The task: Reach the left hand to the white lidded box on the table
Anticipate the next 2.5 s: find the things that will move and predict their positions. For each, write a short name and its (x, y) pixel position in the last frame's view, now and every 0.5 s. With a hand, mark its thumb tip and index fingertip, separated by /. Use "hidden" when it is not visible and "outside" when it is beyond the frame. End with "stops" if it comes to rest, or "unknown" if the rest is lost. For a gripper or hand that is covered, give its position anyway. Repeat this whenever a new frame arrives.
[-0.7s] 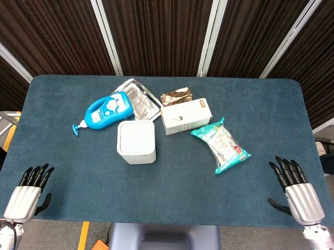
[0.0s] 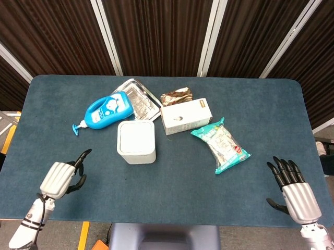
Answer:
left robot hand: (85, 175)/(91, 150) (107, 166)/(113, 141) (125, 168)/(134, 144) (128, 171)/(138, 147) (112, 174)/(121, 150) (73, 185)/(78, 160)

